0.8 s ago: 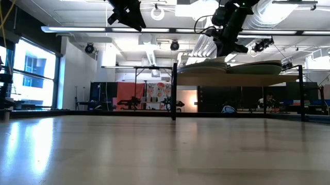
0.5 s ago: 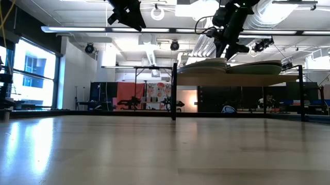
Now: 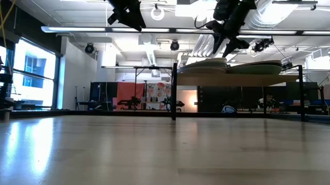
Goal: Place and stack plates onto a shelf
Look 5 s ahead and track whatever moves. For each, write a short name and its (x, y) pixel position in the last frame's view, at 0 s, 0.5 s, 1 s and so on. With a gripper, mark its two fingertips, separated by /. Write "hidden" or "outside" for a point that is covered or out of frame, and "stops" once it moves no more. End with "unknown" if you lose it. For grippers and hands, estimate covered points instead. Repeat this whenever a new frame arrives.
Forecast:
robot's left gripper: (142, 30)/(145, 28) (142, 30)/(145, 28) (142, 30)/(145, 28) (142, 30)/(145, 28) (142, 30)/(145, 28) (149, 24)/(152, 21) outside outside (89, 13)/(85, 6) (81, 50)/(77, 44) (78, 70)/(75, 66)
robot's right gripper: (214, 54)/(222, 59) (214, 62)/(221, 65) (214, 66)/(222, 68) (210, 61)/(217, 64) (208, 28)/(213, 34) outside outside outside outside outside outside

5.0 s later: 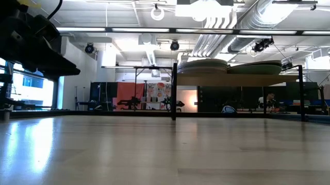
robot's left gripper: (78, 70)/(75, 66) (76, 75)/(72, 72) (76, 75)/(72, 72) (76, 75)/(72, 72) (77, 70)/(73, 67) (77, 44)/(73, 38) (76, 33)/(72, 26) stops
robot's right gripper: outside outside outside outside/(261, 8) (268, 20)/(258, 30) (260, 41)/(254, 49) (264, 48)/(257, 55) stops

